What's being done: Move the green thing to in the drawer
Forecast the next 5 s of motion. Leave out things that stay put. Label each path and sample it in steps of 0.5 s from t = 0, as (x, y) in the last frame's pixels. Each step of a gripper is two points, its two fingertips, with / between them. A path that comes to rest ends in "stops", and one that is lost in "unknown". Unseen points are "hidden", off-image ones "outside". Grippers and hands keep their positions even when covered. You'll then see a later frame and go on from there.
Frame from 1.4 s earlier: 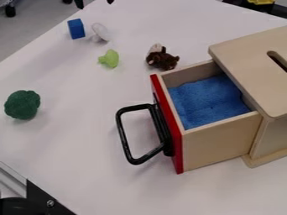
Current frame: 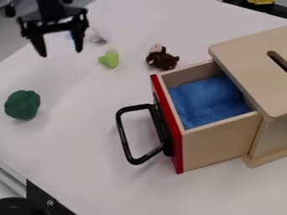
dark green toy vegetable: (22, 105) (22, 105) (22, 105) (23, 104) (23, 103) (24, 99) (25, 85) (53, 68) (108, 56) (168, 80) (197, 102)
black robot gripper: (44, 57)/(79, 52) (26, 71)/(59, 69) (7, 85)/(40, 86) (2, 101)/(34, 102) (7, 113)/(35, 114) (14, 115)/(32, 116) (17, 105)/(34, 105) (45, 87)/(63, 89) (100, 75)/(119, 79) (157, 95)/(176, 103) (185, 117)/(204, 127)

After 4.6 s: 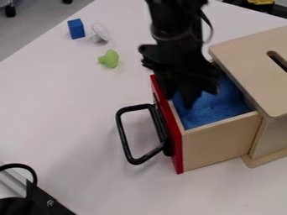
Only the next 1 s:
dark green toy vegetable: (180, 84) (197, 102) (198, 105)
black robot gripper: (169, 99)/(188, 108) (184, 116)/(206, 128) (178, 113)/(212, 131)

